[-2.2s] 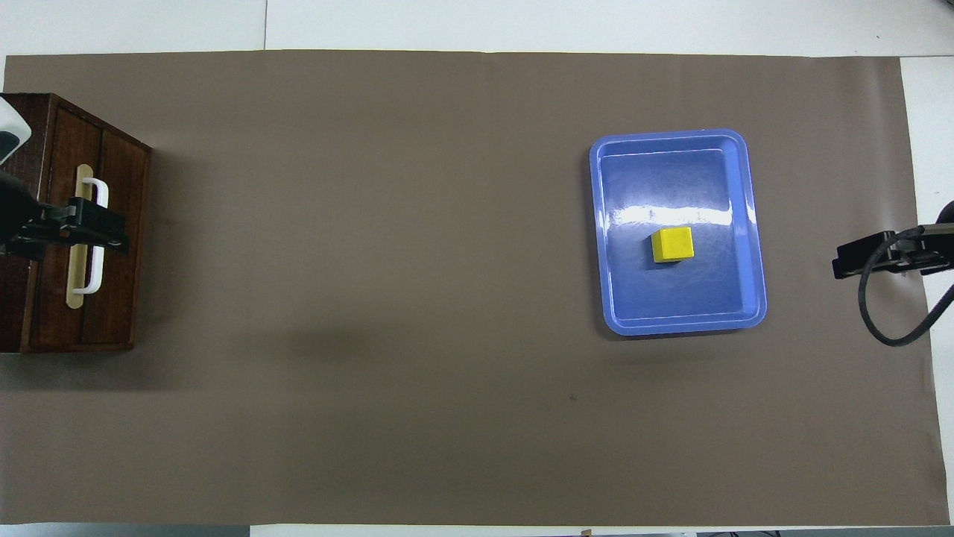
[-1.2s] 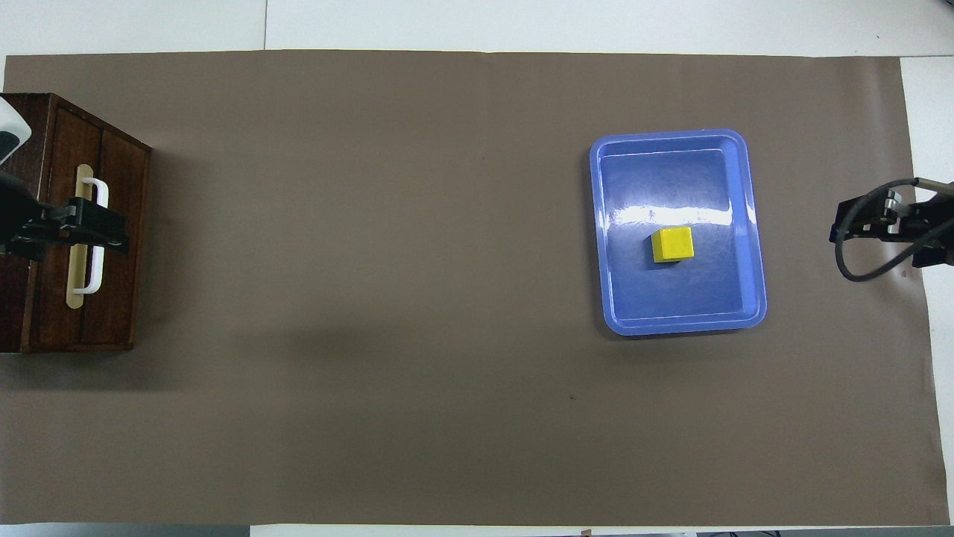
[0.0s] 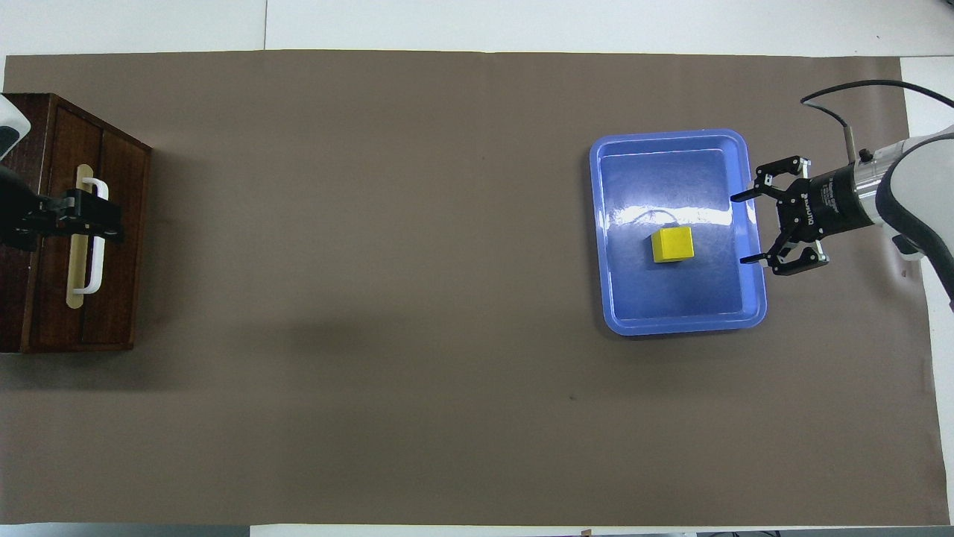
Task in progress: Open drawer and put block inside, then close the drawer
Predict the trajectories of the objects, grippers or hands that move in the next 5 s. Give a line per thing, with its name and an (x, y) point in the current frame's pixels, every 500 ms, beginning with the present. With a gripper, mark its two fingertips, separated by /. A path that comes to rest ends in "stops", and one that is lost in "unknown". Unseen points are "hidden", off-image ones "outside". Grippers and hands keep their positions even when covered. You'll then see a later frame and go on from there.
yellow block: (672, 245) (672, 245) (672, 245) (672, 245) (672, 245) (672, 245) (672, 245) (672, 236) (636, 220) (574, 214) (506, 225)
wooden drawer with white handle: (60, 231) (60, 231) (60, 231) (60, 231) (66, 231) (95, 230) (109, 230) (118, 230) stops
robot's left gripper: (116, 236)/(34, 245) (161, 231)/(85, 222) (165, 238)/(96, 225) (153, 236)/(85, 223) (173, 236)/(107, 227) (249, 229)/(187, 226) (272, 231)/(211, 229) (268, 228)/(205, 227) (266, 199)/(201, 213) (278, 186)/(231, 235) (314, 155)/(302, 220)
robot's right gripper: (743, 256)/(734, 200) (730, 269)/(722, 214) (705, 262)/(704, 210) (695, 269)/(693, 218) (678, 266)/(676, 216) (677, 270)/(675, 221) (674, 263)/(671, 233) (674, 258)/(672, 228) (655, 232)/(651, 200) (562, 231)/(558, 199) (500, 245)/(493, 212)

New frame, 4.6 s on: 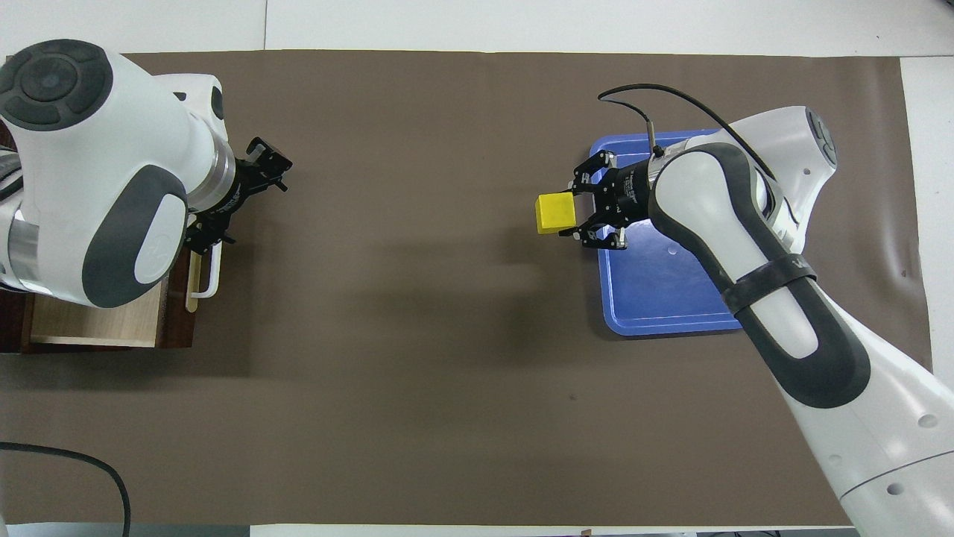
yellow block: (556, 213) (488, 229) (443, 235) (439, 227) (440, 224) (441, 227) (440, 230) (438, 230) (404, 222) (301, 196) (161, 188)
robot's left gripper: (284, 182)/(249, 240) (335, 149)/(328, 215) (389, 191)/(394, 254) (406, 206)/(415, 266) (421, 207)/(428, 265) (429, 207)/(434, 260) (427, 210)/(430, 245) (426, 211)/(429, 246) (401, 203)/(403, 239) (248, 160)/(250, 203) (108, 165)/(107, 207)
robot's right gripper: (549, 236)/(544, 204) (483, 248)/(476, 215) (456, 250)/(451, 217) (449, 245)/(447, 211) (448, 243)/(447, 210) (448, 244)/(447, 211) (447, 247)/(446, 213) (450, 246)/(449, 206) (500, 228)/(500, 171) (627, 227)/(602, 166) (783, 244)/(728, 197)

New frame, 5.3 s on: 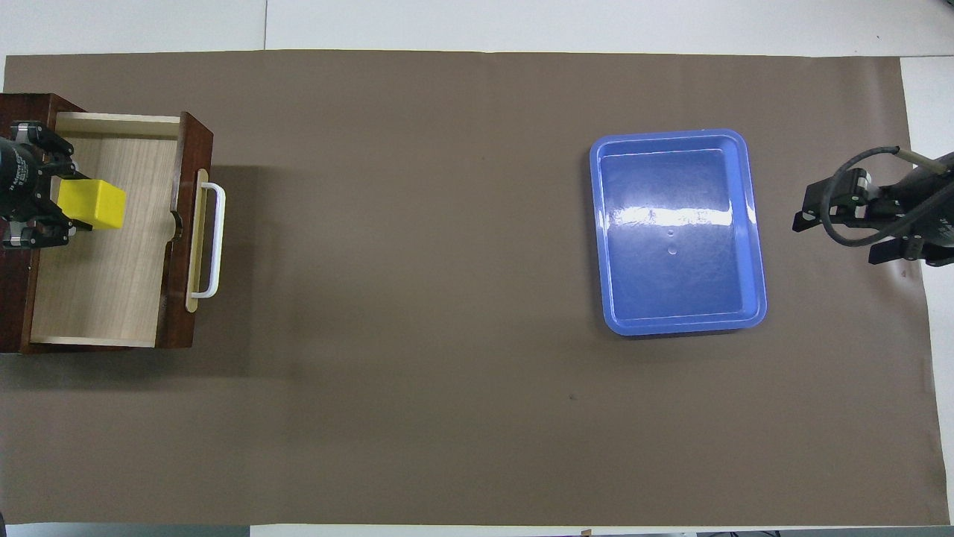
yellow block: (92, 203) (124, 231) (120, 236) (116, 240) (117, 242) (118, 243) (116, 243) hidden hidden hidden hidden
wooden drawer with white handle: (121, 230) (121, 230) (121, 230) (121, 230) (121, 230) (120, 230) (99, 230) (69, 230) (60, 231) stops
robot's left gripper: (84, 186)/(82, 226) (113, 218)/(111, 255) (110, 222)/(109, 261) (121, 179)/(122, 245) (199, 195)/(194, 257) (189, 199)/(185, 260) (130, 195)/(125, 257) (77, 200)/(69, 262) (65, 203)/(54, 265) (84, 204)/(47, 266) (111, 247)/(38, 289)
robot's right gripper: (872, 253)/(800, 224) (908, 252)/(828, 252) (914, 248)/(833, 255) (909, 248)/(828, 256) (908, 248)/(827, 257) (898, 255)/(819, 263) stops

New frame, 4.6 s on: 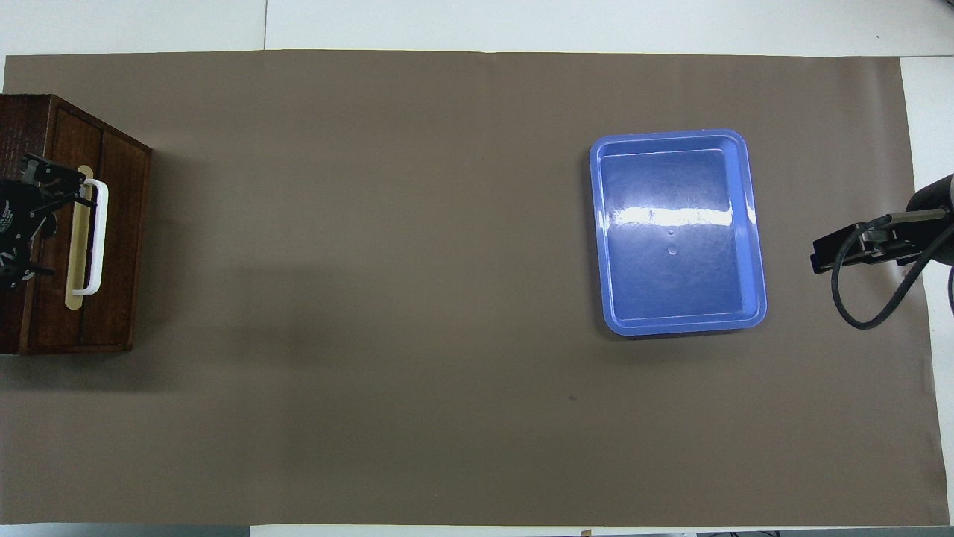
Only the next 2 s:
robot's left gripper: (92, 216)/(43, 275) (119, 250)/(39, 285) (136, 258)/(55, 276) stops

